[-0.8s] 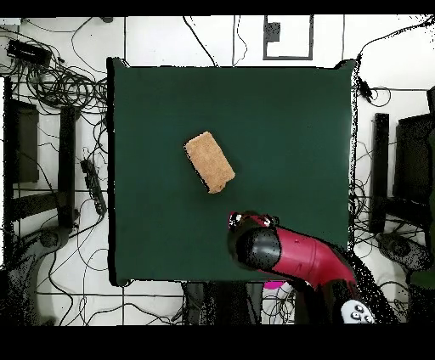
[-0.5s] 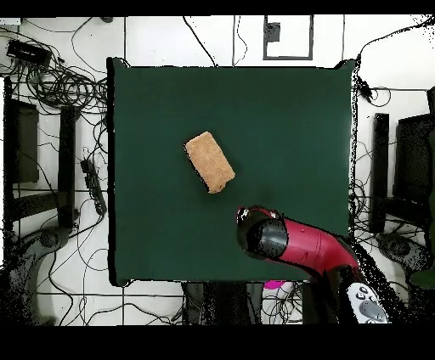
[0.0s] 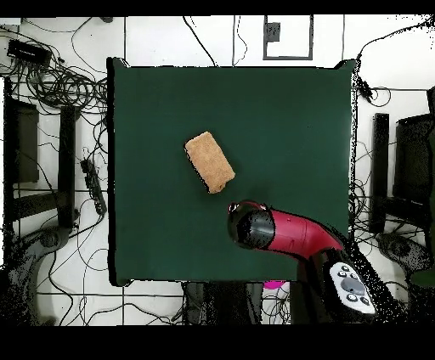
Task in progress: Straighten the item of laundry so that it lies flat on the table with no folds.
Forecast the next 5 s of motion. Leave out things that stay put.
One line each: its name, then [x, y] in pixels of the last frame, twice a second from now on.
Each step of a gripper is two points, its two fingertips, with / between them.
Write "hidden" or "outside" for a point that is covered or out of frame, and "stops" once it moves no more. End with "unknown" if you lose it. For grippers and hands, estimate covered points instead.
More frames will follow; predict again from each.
tan towel: [210, 162] [210, 162] [210, 162] [210, 162] [213, 141] [218, 136] [219, 139] [224, 132] [223, 123] [219, 119] [217, 117]
gripper: [241, 207]/[255, 208] [229, 204]/[242, 205] [214, 199]/[226, 200] [211, 192]/[224, 193] [216, 162]/[229, 163] [222, 151]/[236, 154] [230, 158]/[243, 161] [236, 151]/[248, 154] [232, 141]/[245, 144] [219, 139]/[231, 140] [219, 138]/[220, 138]

